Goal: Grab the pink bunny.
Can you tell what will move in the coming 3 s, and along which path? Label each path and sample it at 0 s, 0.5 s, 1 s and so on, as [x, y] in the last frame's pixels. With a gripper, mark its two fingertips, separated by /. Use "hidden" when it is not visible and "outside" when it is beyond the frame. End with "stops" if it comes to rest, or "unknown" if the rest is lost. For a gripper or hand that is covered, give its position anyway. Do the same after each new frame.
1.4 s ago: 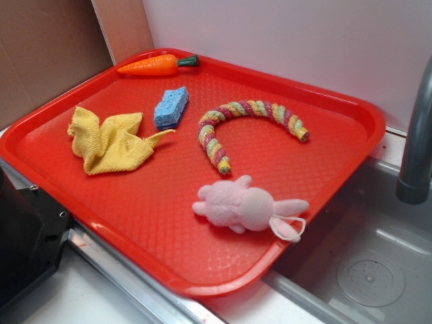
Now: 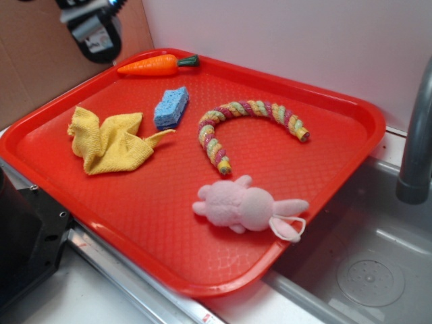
pink plush bunny: [244, 207] [244, 207] [244, 207] [244, 206] [222, 159] [194, 101] [177, 65]
robot's right gripper: [120, 20]/[121, 52] [210, 88]/[205, 130] [253, 148]/[237, 193] [256, 196]/[234, 240] [252, 214]/[237, 250] [215, 133]/[218, 162] [140, 46]/[164, 62]

